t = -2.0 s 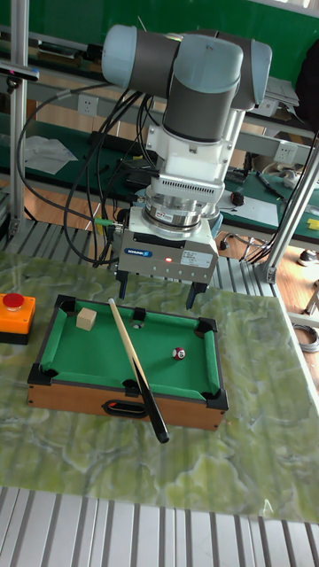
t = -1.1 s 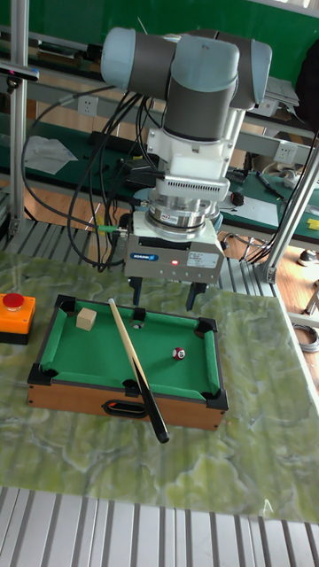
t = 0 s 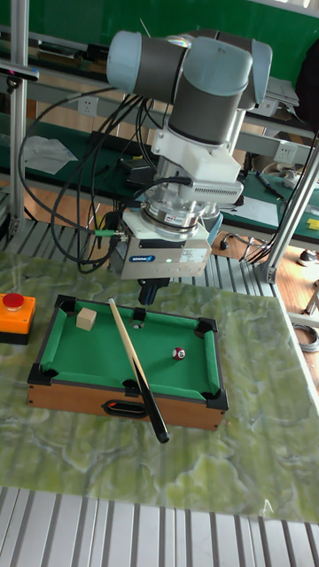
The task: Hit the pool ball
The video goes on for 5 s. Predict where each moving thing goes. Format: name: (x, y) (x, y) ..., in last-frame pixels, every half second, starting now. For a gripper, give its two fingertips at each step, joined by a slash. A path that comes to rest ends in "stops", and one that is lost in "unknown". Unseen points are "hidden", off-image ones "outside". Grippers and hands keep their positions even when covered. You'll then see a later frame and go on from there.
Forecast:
robot gripper: (144, 303)/(150, 304) (145, 305)/(152, 306) (148, 306)/(155, 307) (149, 307)/(156, 308) (151, 307)/(158, 308) (152, 307)/(159, 308) (154, 307)/(161, 308) (154, 305)/(161, 306) (153, 304)/(160, 305) (147, 300)/(154, 300) (148, 302)/(155, 302)

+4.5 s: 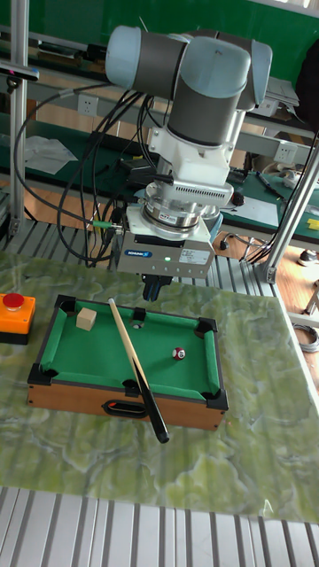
robot gripper: (147, 300)/(154, 300) (148, 302)/(155, 302) (149, 304)/(156, 304) (148, 301)/(155, 302) (148, 298)/(155, 299) (147, 295)/(154, 296) (145, 303)/(153, 304) (145, 311)/(152, 311) (145, 312)/(153, 312) (146, 313)/(153, 313) (149, 352)/(156, 352)

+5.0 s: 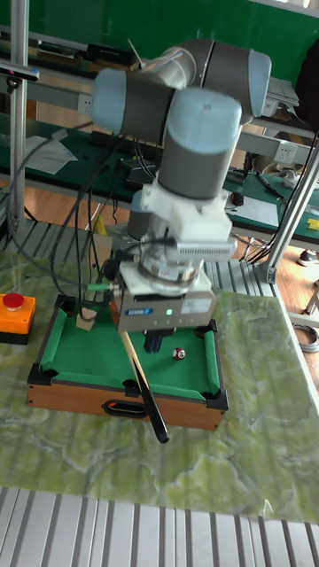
robot gripper: (149, 352)/(156, 352) (141, 355)/(148, 354) (133, 358)/(140, 357) (126, 361)/(132, 360) (127, 358)/(133, 357) (118, 363)/(142, 357) (121, 365)/(146, 360) (124, 368)/(146, 363) (126, 370)/(145, 366) (129, 372)/(144, 370) (129, 373)/(143, 371)

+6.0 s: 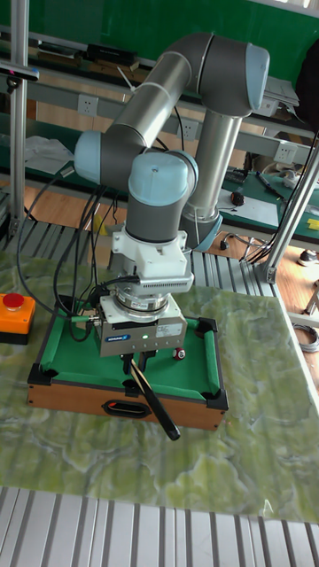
wooden pool cue with black handle: (138, 371) (139, 370) (139, 369) (140, 370) (141, 370) (140, 369) (145, 372) (141, 368) (137, 364) (134, 361) (131, 360)
robot gripper: (127, 374)/(141, 372) (128, 373)/(142, 371) (129, 372)/(143, 370) (130, 372)/(144, 370) (131, 371)/(145, 370) (130, 370)/(144, 368) (135, 365)/(148, 364) (132, 364)/(145, 363) (129, 363)/(142, 363) (125, 362)/(138, 362) (123, 361)/(135, 361)

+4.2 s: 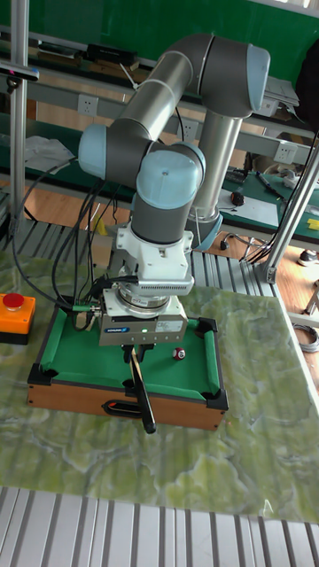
wooden pool cue with black handle: (136, 362) (133, 361) stops
robot gripper: (127, 363)/(140, 362) (124, 362)/(137, 361) (122, 362)/(136, 361) (120, 365)/(140, 364) (117, 369)/(143, 368) (115, 378)/(142, 377) (119, 378)/(141, 377) (124, 378)/(140, 378) stops

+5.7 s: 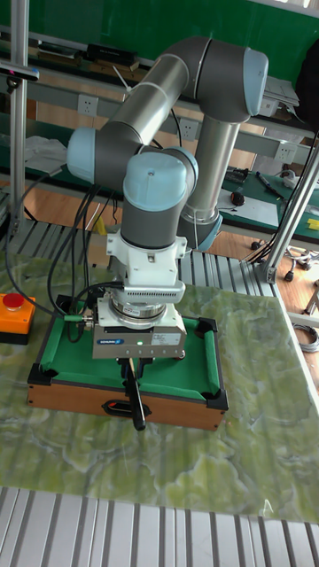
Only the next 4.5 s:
robot gripper: (124, 378)/(139, 378) (123, 379)/(138, 379) (121, 381)/(136, 381) (119, 381)/(145, 380) (119, 375)/(146, 375) (120, 370)/(147, 369) (123, 367)/(151, 366) (121, 371)/(149, 370) (119, 376)/(146, 375) (117, 380)/(145, 378)

